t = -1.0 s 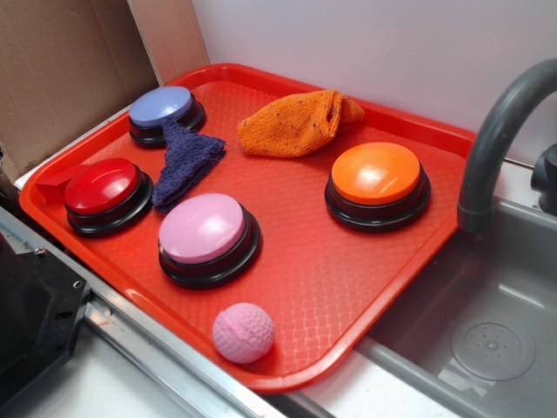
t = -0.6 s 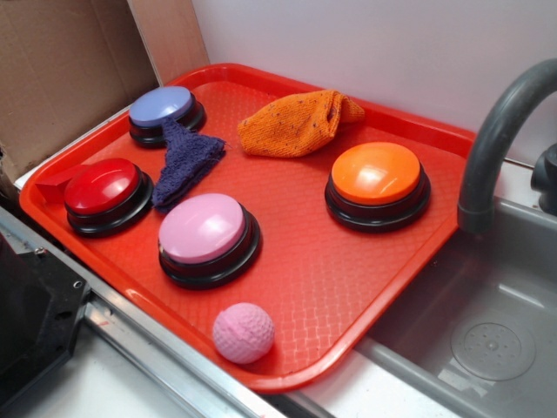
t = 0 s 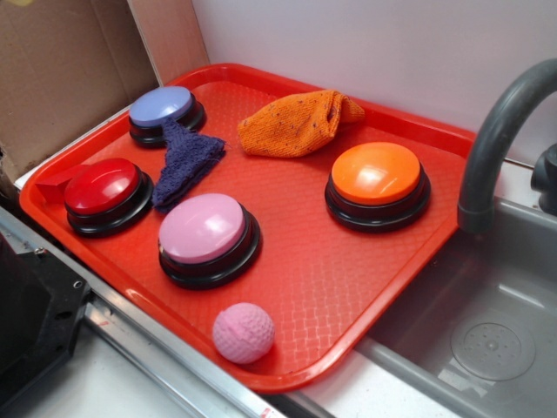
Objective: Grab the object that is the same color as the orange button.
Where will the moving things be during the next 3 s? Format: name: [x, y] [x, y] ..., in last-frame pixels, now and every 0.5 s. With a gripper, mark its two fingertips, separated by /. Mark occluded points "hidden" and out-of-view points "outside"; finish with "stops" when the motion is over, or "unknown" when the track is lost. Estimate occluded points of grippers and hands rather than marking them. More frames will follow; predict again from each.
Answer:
orange knitted cloth: [298, 124] [298, 124] [298, 124] [298, 124] [300, 123] [283, 94] [273, 77]
robot's right gripper: outside outside [315, 16]/[291, 47] [305, 68]/[292, 98] [284, 118]/[274, 149] [284, 133]/[280, 152] [194, 61]/[202, 71]

